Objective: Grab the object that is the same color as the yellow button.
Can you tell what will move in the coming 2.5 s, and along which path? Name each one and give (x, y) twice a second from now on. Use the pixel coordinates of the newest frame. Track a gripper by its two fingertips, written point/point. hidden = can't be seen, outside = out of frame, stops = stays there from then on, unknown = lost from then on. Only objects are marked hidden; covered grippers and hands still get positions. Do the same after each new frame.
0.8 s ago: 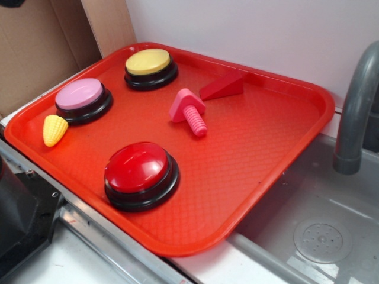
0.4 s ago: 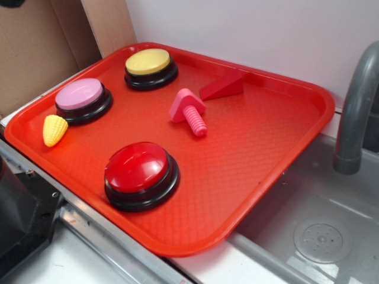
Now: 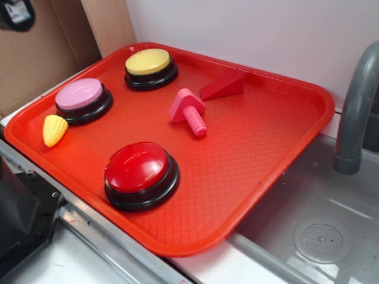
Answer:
robot's right gripper: outside/(27, 26) (3, 65)/(42, 66) (10, 108)/(52, 108) (33, 132)/(72, 132) (49, 134)/(77, 134) (68, 114)/(93, 117)

